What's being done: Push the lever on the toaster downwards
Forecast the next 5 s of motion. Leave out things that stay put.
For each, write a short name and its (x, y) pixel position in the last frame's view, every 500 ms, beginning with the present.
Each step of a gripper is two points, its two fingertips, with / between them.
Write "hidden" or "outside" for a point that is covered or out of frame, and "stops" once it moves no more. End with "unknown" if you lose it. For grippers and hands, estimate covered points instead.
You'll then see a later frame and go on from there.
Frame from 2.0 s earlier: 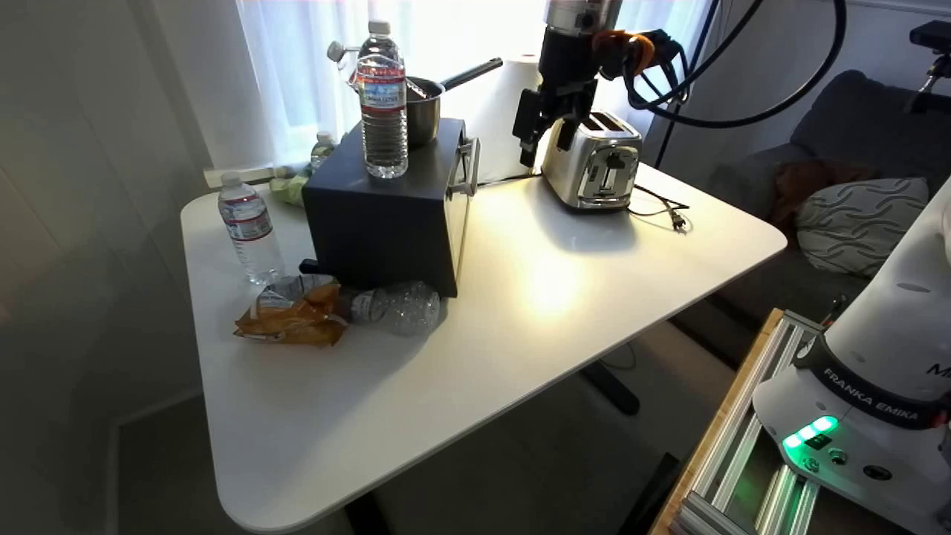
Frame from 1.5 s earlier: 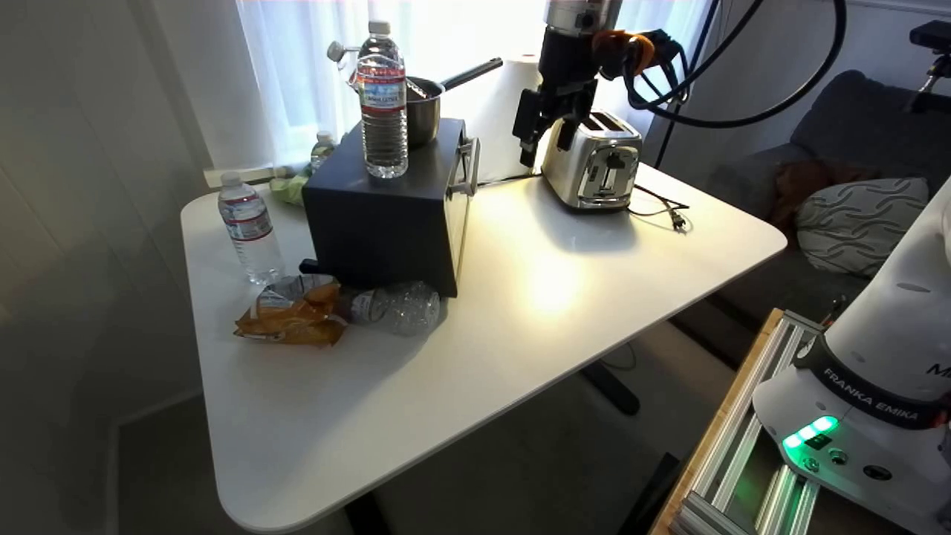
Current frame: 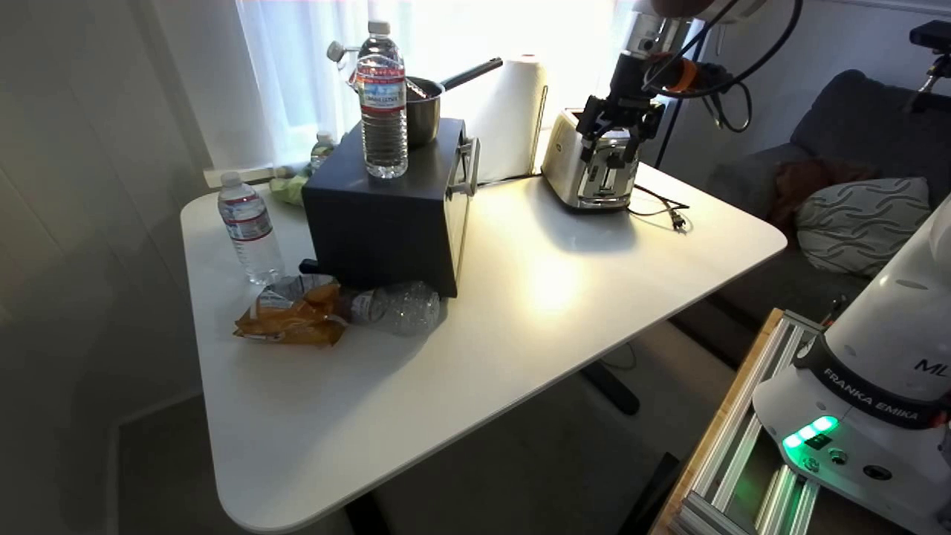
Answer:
black toaster lever: (615, 160) (615, 160) (615, 160) (615, 160) (615, 161) (615, 163) (615, 165) (614, 168) (613, 171) (611, 179) (609, 184)
gripper: (624, 161)/(586, 161) (652, 156)/(610, 156) (648, 147)/(622, 146) (623, 143)/(620, 143) (614, 151)/(614, 151) (613, 163)/(612, 163) (613, 162)/(612, 162) (613, 162)/(612, 162) (611, 164)/(611, 164) (609, 176)/(609, 176) (607, 182)/(607, 182)

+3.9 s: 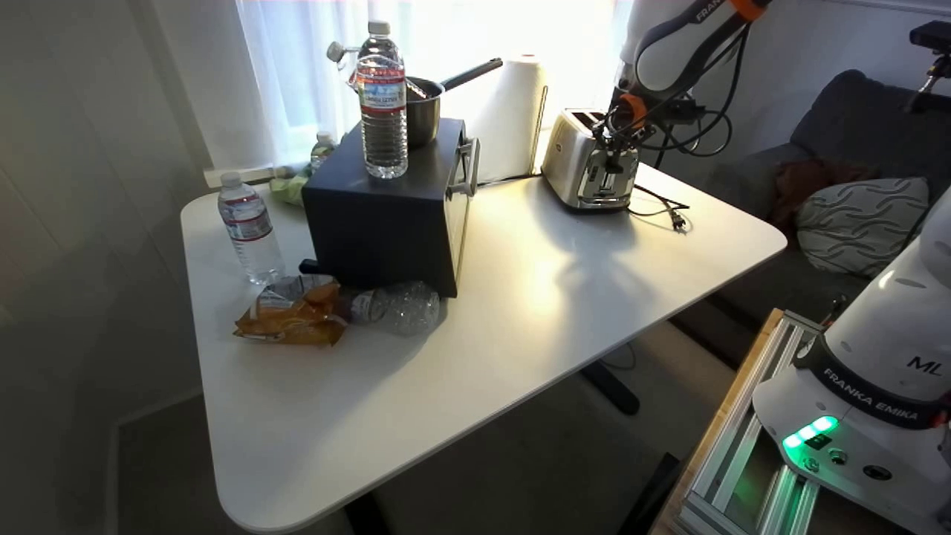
gripper: (612, 162)/(612, 162) (610, 173)/(610, 173) (607, 181)/(607, 181) (605, 186)/(605, 186) (605, 186)/(605, 186) (605, 185)/(605, 185) (605, 183)/(605, 183) (610, 174)/(610, 174) (610, 177)/(610, 177) (628, 181)/(628, 181) (649, 156)/(649, 156)

